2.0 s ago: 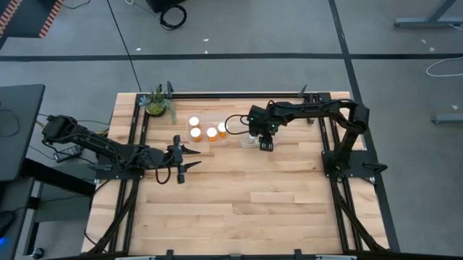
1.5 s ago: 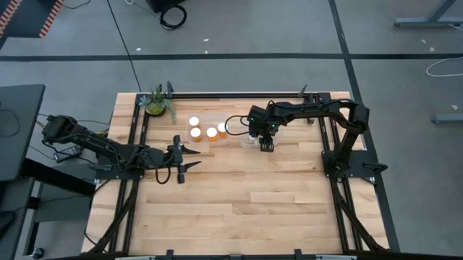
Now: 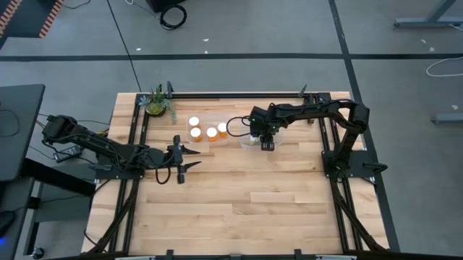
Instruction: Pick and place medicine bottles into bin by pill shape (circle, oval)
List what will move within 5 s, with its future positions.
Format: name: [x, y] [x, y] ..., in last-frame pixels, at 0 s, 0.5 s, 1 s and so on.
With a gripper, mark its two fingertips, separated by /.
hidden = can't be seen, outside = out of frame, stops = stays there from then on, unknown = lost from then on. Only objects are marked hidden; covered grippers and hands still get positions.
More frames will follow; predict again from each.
small green bottle with white cap: hidden hidden hidden hidden hidden hidden hidden hidden hidden [218, 135] [207, 140]
robot's left gripper: [200, 153]/[202, 161] [201, 153]/[202, 161] [201, 153]/[202, 161] [201, 153]/[202, 161] [201, 153]/[202, 161] [201, 153]/[202, 161] [201, 153]/[202, 161] [201, 153]/[202, 161] [202, 143]/[204, 151] [200, 130]/[202, 139] [202, 134]/[203, 146]
robot's right gripper: [262, 140]/[262, 134] [262, 141]/[262, 134] [264, 142]/[264, 136] [265, 142]/[265, 136] [268, 141]/[268, 136] [271, 142]/[271, 137] [272, 138]/[272, 133] [259, 132]/[259, 127] [231, 135]/[230, 129] [215, 137]/[215, 130] [210, 143]/[209, 136]

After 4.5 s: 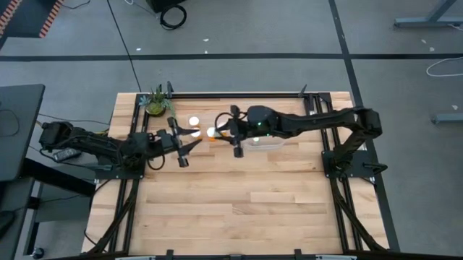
small green bottle with white cap: [218, 135] [207, 140] [205, 144] stops
robot's left gripper: [200, 130]/[202, 139] [202, 134]/[203, 146] [206, 137]/[208, 149] [213, 138]/[215, 149] [212, 140]/[214, 151] [211, 135]/[214, 152] [212, 137]/[214, 151] [212, 139]/[214, 148] stops
robot's right gripper: [215, 137]/[215, 130] [210, 143]/[209, 136] [207, 146]/[207, 139] [207, 147]/[207, 140] [207, 147]/[207, 141] [208, 148]/[207, 142] [208, 147]/[207, 141] [208, 147]/[207, 141] [208, 147]/[207, 141] [209, 147]/[209, 140] [212, 148]/[212, 137]

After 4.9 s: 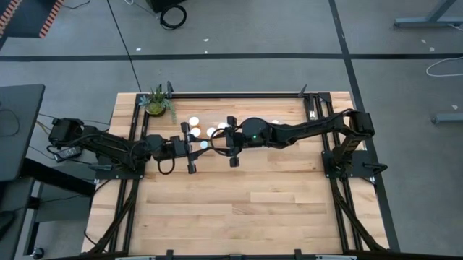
small green bottle with white cap: [205, 146] [205, 143] [208, 153] [214, 159] [219, 166] [227, 172] stops
robot's left gripper: [212, 141]/[213, 147] [212, 138]/[213, 143] [213, 148]/[214, 154] [219, 158]/[220, 163] [224, 163]/[224, 168] [232, 171]/[232, 176] [231, 173]/[231, 178] [231, 171]/[231, 180] [230, 171]/[230, 182] [228, 171]/[228, 182] [221, 172]/[220, 183]
robot's right gripper: [212, 148]/[212, 138] [218, 147]/[218, 135] [223, 149]/[223, 138] [230, 157]/[229, 146] [230, 158]/[230, 146] [230, 158]/[230, 146] [230, 160]/[230, 149] [230, 161]/[229, 150] [230, 163]/[229, 151] [230, 173]/[228, 162] [227, 177]/[226, 165]

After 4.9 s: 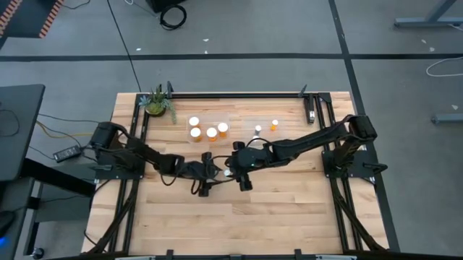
robot's left gripper: [223, 171]/[222, 182] [214, 170]/[213, 180] [210, 168]/[210, 176] [207, 167]/[207, 174] [203, 164]/[203, 172] [199, 166]/[199, 173] stops
robot's right gripper: [228, 176]/[226, 164] [226, 176]/[224, 164] [218, 163]/[218, 151] [221, 174]/[220, 162] [213, 158]/[213, 146] [213, 170]/[212, 158] [219, 178]/[218, 167] [225, 181]/[224, 171] [226, 181]/[225, 171] [226, 177]/[225, 171] [227, 171]/[227, 165]

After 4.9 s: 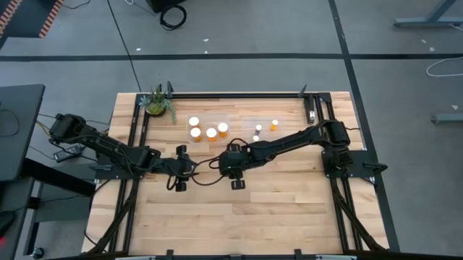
robot's right gripper: [227, 174]/[226, 167] [234, 157]/[234, 151] [244, 147]/[245, 141] [259, 139]/[260, 133] [263, 135]/[265, 130] [262, 137]/[264, 132] [262, 138]/[264, 132] [259, 137]/[262, 129] [260, 137]/[263, 129] [260, 137]/[261, 128] [267, 148]/[265, 141]

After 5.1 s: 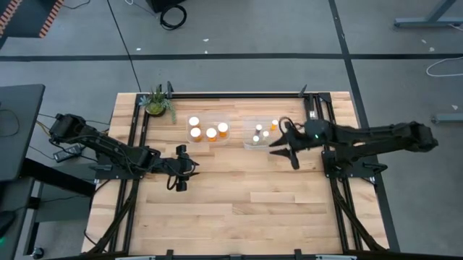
robot's left gripper: [199, 165]/[199, 173] [199, 165]/[199, 173] [202, 154]/[204, 161] [183, 142]/[184, 150] [176, 142]/[177, 150] [175, 135]/[177, 143] [180, 150]/[180, 159] stops
robot's right gripper: [269, 152]/[268, 145] [281, 160]/[280, 155] stops

